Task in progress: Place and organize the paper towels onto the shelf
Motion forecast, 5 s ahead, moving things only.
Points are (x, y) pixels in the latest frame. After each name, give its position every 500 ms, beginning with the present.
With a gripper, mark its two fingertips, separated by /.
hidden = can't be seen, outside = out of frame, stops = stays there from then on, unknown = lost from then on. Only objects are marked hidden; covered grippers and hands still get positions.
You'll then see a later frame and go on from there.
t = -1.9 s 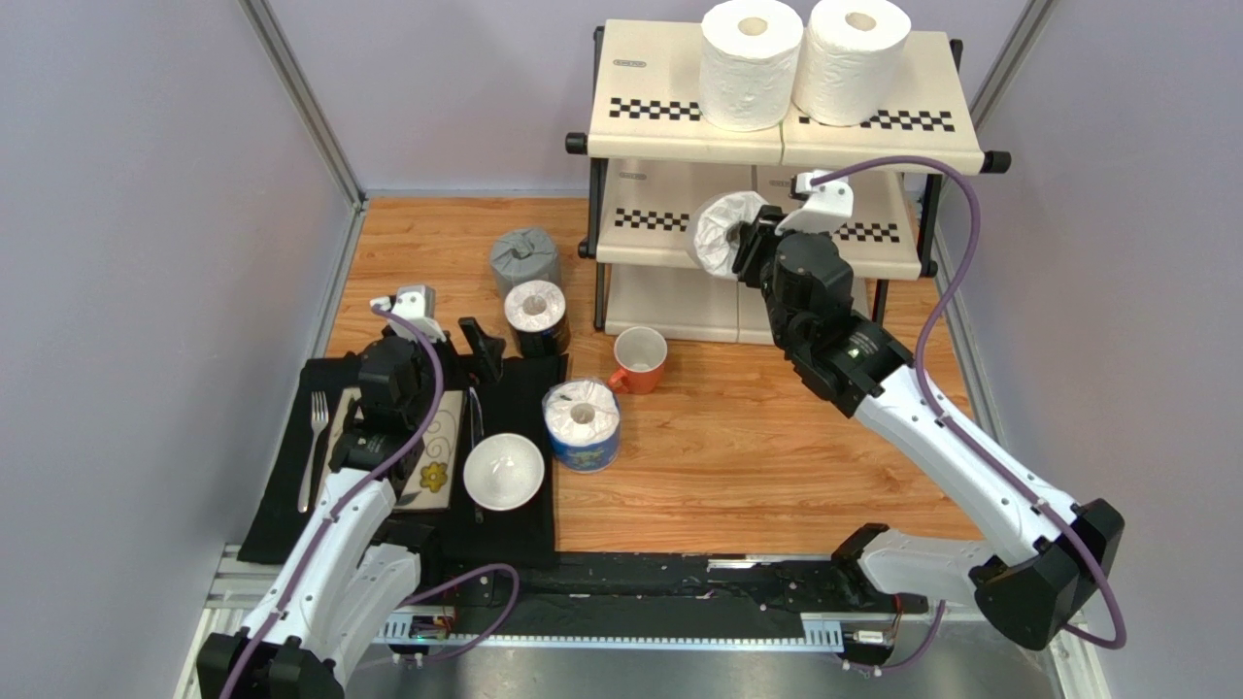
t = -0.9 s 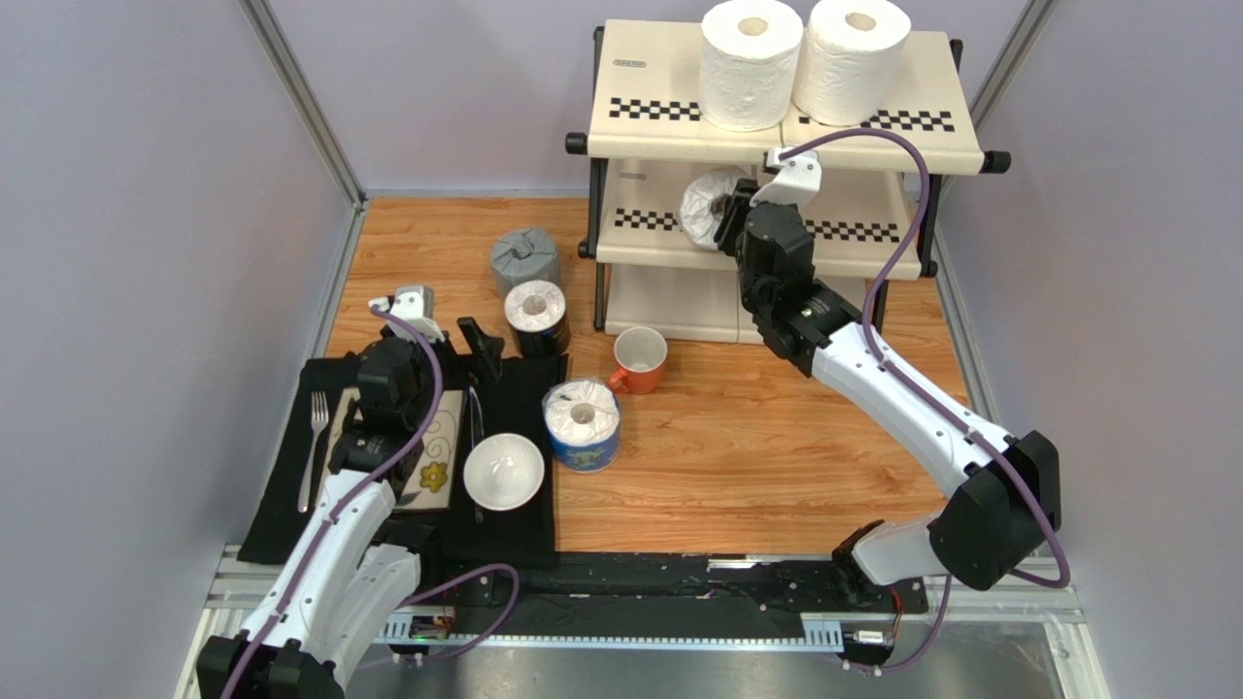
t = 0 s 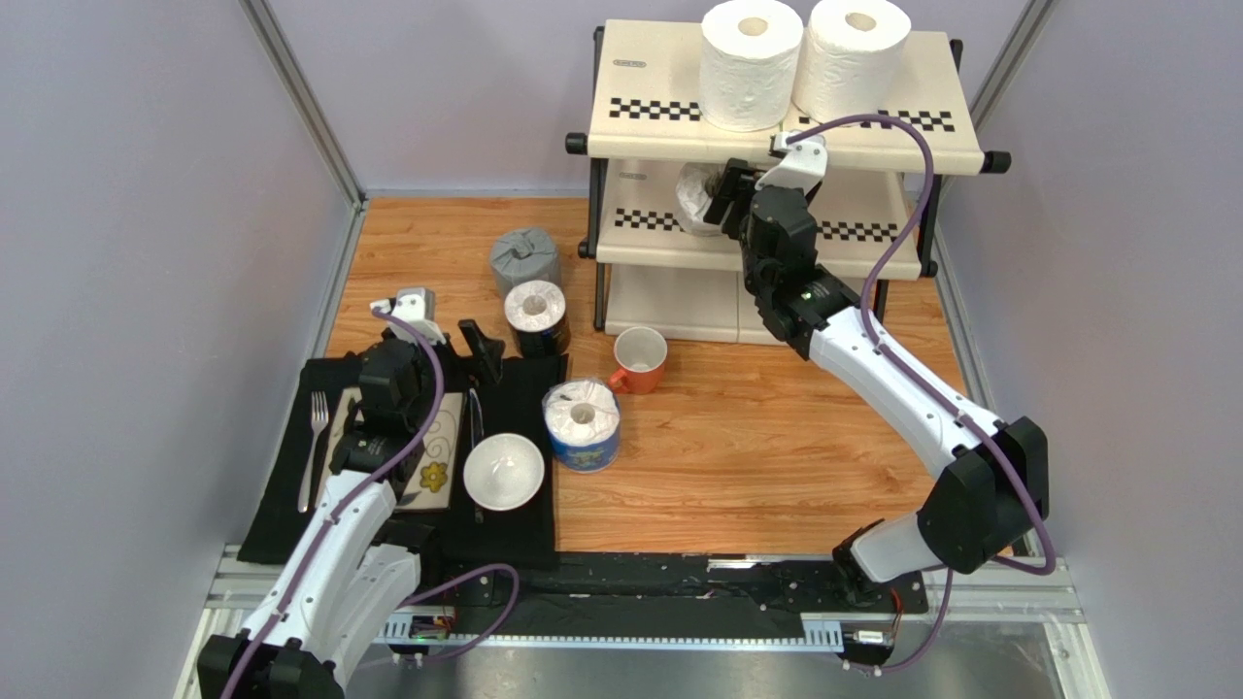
blue-wrapped paper roll: (581, 423) (581, 423) (581, 423) (581, 423) (581, 423) (581, 423) (581, 423) (581, 422) (583, 419) (584, 419) (625, 385)
robot's right gripper: (725, 182)/(769, 192) (721, 172)/(766, 184) (731, 172)/(780, 187) (732, 170)/(781, 185) (742, 191)/(792, 200) (609, 333)/(656, 322) (580, 416)/(625, 404) (582, 419)/(626, 410) (588, 407)/(633, 402) (590, 405)/(622, 402) (627, 393)/(648, 390)

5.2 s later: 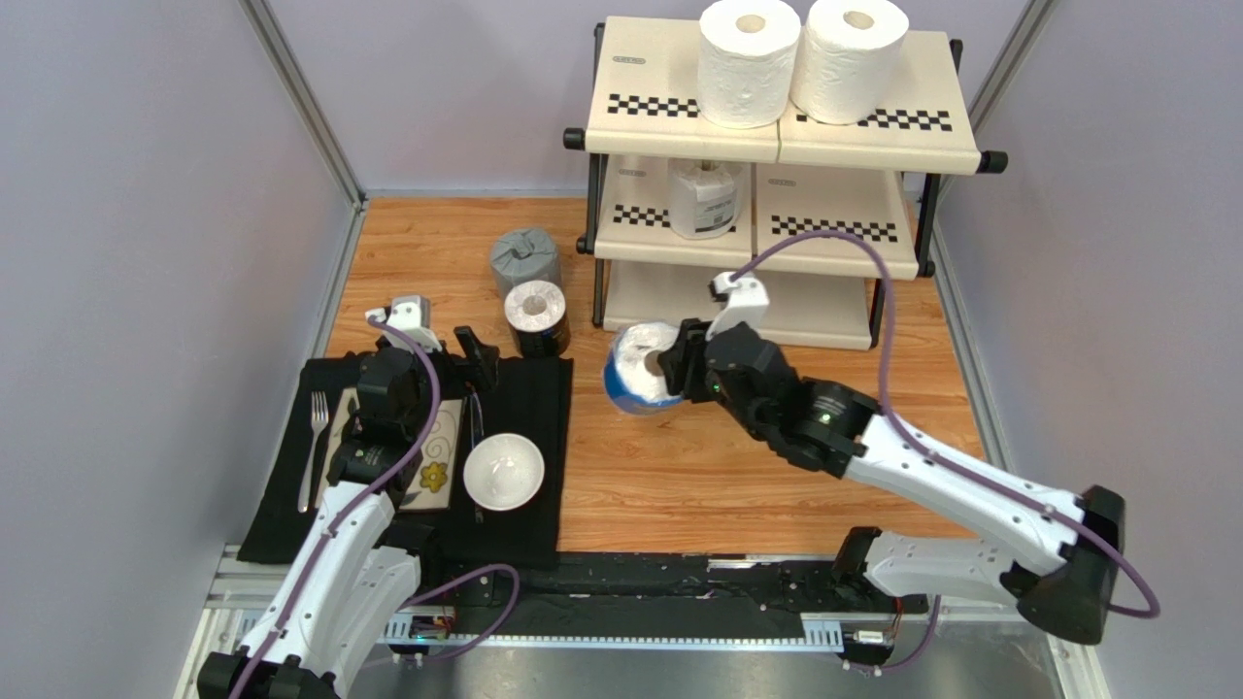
blue-wrapped paper roll: (643, 369) (791, 275) (802, 230) (798, 204) (796, 200) (795, 198) (794, 195) (797, 188) stops
robot's left gripper: (446, 353)/(496, 348) (446, 353)/(496, 348) (446, 352)/(496, 347) (446, 351)/(496, 346) (447, 351)/(497, 346) (448, 352)/(498, 347) (449, 351)/(498, 346) (458, 319)/(505, 323) (478, 297)/(521, 310) (572, 302)/(609, 329) (657, 234)/(704, 255)
robot's right gripper: (664, 357)/(686, 355) (811, 277)/(835, 285) (826, 231)/(849, 241) (821, 195)/(843, 205) (815, 193)/(837, 203) (804, 183)/(846, 204) (807, 178)/(850, 199) (820, 167)/(859, 188) (826, 163)/(864, 183) (866, 168)/(904, 189) (921, 212)/(956, 245)

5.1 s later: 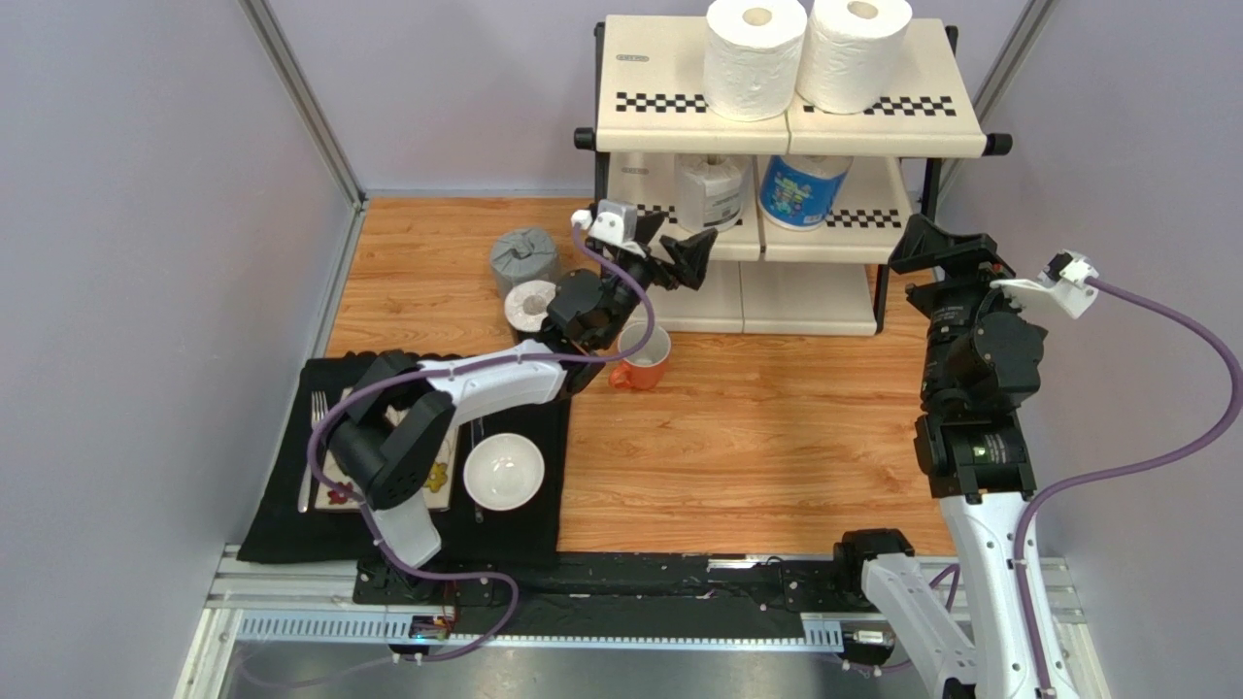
robot's left gripper: (668, 213)/(717, 229) (681, 173)/(732, 186) (696, 171)/(744, 189) (687, 182)/(734, 200) (627, 221)/(675, 241) (550, 316)/(598, 335) (540, 335)/(589, 356) (538, 338)/(587, 361) (537, 341)/(586, 364) stops
robot's right gripper: (919, 216)/(955, 251) (922, 219)/(959, 256) (920, 218)/(957, 256) (924, 222)/(963, 258) (931, 234)/(970, 273) (963, 250)/(994, 295) (938, 212)/(978, 246) (927, 203)/(964, 230) (924, 202)/(947, 222) (923, 207)/(932, 212) (928, 236)/(937, 242)

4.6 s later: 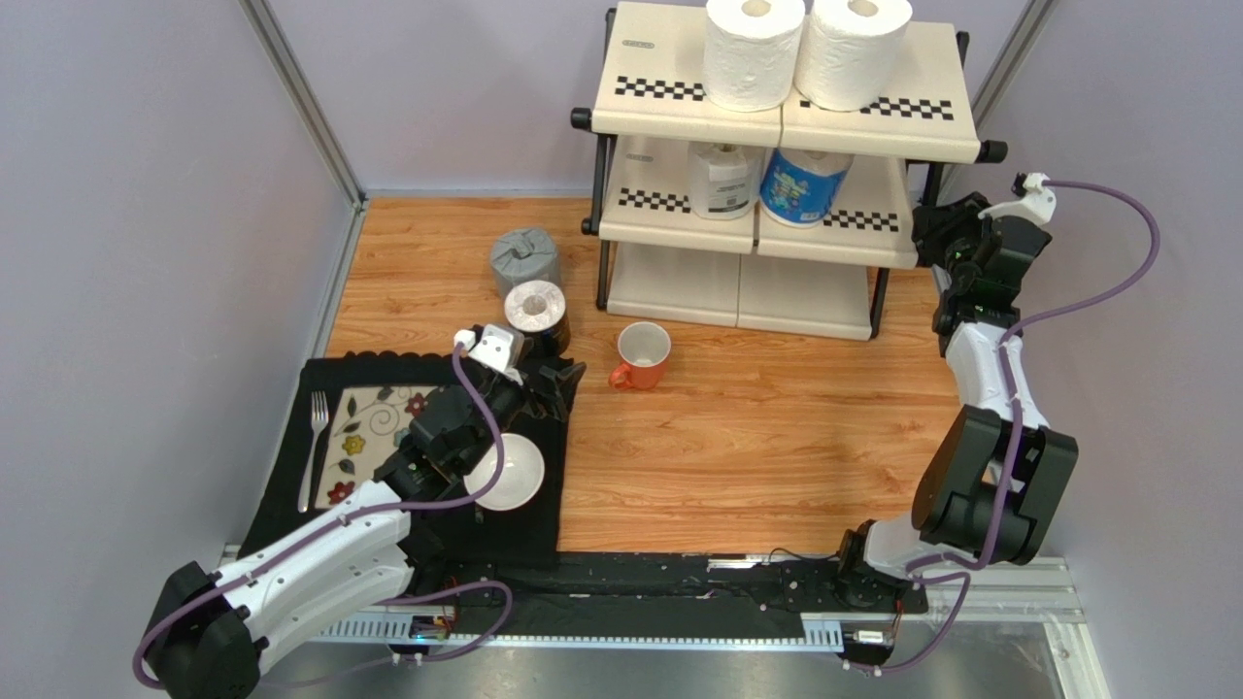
white-wrapped paper roll: (723, 179) (726, 190) (728, 200) stops
blue-wrapped paper roll: (802, 183) (806, 203) (810, 221) stops
black-wrapped paper roll: (536, 318) (536, 318) (536, 318) (536, 318) (536, 318) (536, 318) (536, 318) (537, 318) (539, 318) (549, 318) (572, 322)
cream three-tier shelf: (771, 167) (775, 182) (779, 196) stops
unwrapped white paper roll: (752, 45) (757, 57) (763, 70) stops
unwrapped white paper roll: (853, 45) (860, 66) (868, 85) (870, 93) stops
robot's left gripper: (535, 340)/(584, 363) (529, 346)/(578, 368) (516, 349)/(566, 367) (503, 354)/(555, 368) (492, 343)/(547, 353) (472, 330)/(521, 324) (488, 306)/(530, 295) (496, 312)/(534, 302) (508, 307)/(532, 302) (518, 307)/(537, 305) (545, 310)/(561, 308)
robot's right gripper: (924, 209)/(932, 215) (929, 240)/(937, 247) (928, 270)/(937, 277) (926, 279)/(944, 296) (929, 276)/(956, 302) (907, 284)/(934, 308) (903, 283)/(930, 304) (901, 286)/(927, 308) stops

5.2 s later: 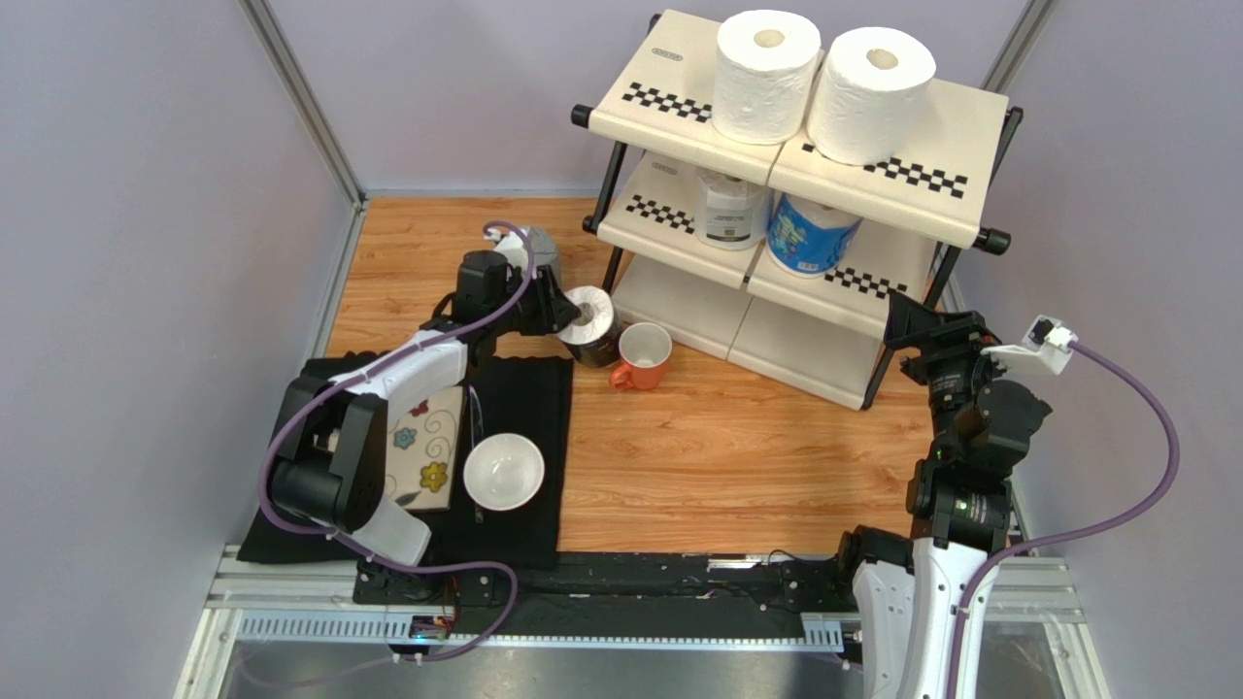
black-wrapped paper roll: (588, 326) (604, 324) (633, 328) (651, 356) (671, 384) (692, 414) (698, 415) (681, 396) stops
orange mug: (643, 355) (649, 359) (666, 376) (683, 407) (698, 438) (714, 472) stops
robot's left gripper: (563, 312)/(580, 311) (580, 309)/(597, 309) (610, 312)/(625, 314) (632, 342)/(647, 346) (655, 369)/(670, 375) (678, 395)/(692, 404) (683, 392)/(698, 403) (660, 365)/(680, 378) (642, 363)/(682, 390) (609, 329)/(653, 354) (612, 349)/(655, 370)
robot's right gripper: (896, 293)/(921, 314) (897, 295)/(921, 317) (896, 296)/(920, 317) (896, 296)/(920, 317) (895, 297)/(919, 318) (893, 299)/(916, 320) (894, 300)/(917, 321) (894, 300)/(918, 321) (903, 281)/(933, 301) (866, 296)/(899, 319) (825, 309)/(862, 331)

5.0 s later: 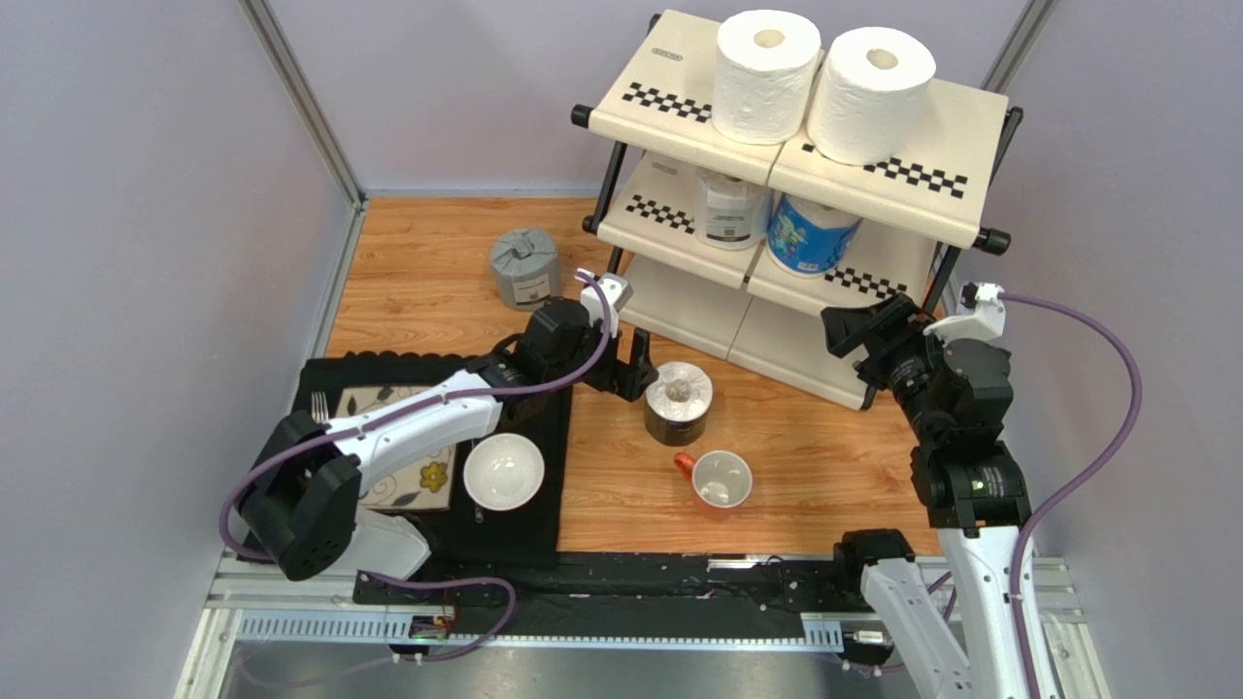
black-wrapped paper roll: (678, 404) (678, 404) (678, 404) (678, 404) (678, 404) (678, 406) (681, 406) (715, 370) (744, 336) hidden hidden
robot's left gripper: (615, 353)/(658, 374) (613, 361)/(655, 382) (533, 379)/(579, 392) (510, 394)/(557, 405) (509, 402)/(555, 411) (512, 406)/(558, 416) (511, 405)/(557, 415) (509, 411)/(555, 421) (510, 417)/(555, 426) stops
robot's right gripper: (825, 310)/(862, 332) (751, 341)/(794, 346) (669, 403)/(707, 378) (648, 420)/(677, 389) (650, 424)/(674, 394) (649, 428)/(666, 405) (656, 424)/(668, 409) (695, 377)/(709, 364) (726, 334)/(743, 325) (737, 326)/(753, 317) (743, 330)/(758, 319)

